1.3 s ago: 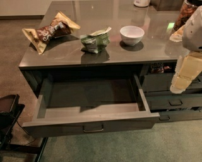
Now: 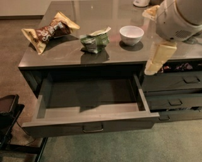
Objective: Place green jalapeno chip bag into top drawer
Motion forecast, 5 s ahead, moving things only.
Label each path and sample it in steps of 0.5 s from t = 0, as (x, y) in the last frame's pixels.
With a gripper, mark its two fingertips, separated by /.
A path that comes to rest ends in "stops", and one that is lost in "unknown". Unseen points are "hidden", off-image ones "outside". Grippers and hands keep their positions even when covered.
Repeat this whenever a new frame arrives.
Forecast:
robot gripper with yellow fingers: (149, 73)/(144, 15) (130, 59)/(125, 8) (110, 44)/(107, 1) (103, 45)/(93, 2) (99, 45)/(85, 3) (98, 48)/(85, 8) (98, 50)/(86, 13) (100, 54)/(88, 22) (98, 51)/(91, 31) (96, 46)/(94, 37) (97, 43)/(94, 35)

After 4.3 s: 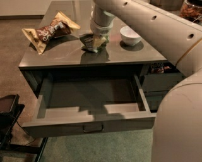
green jalapeno chip bag: (95, 41) (96, 42) (98, 44) (100, 48) (99, 55) (98, 61) (98, 74) (97, 88) (97, 92) (97, 93) (94, 95)
robot gripper with yellow fingers: (96, 47)/(93, 37) (97, 44)/(94, 36) (101, 44)/(97, 36) (105, 47)/(100, 39) (106, 53)/(101, 45) (107, 59)/(102, 51) (106, 73)/(102, 66) (104, 87)/(100, 81) (103, 91)/(100, 85) (103, 92)/(99, 87) (99, 94)/(95, 90)

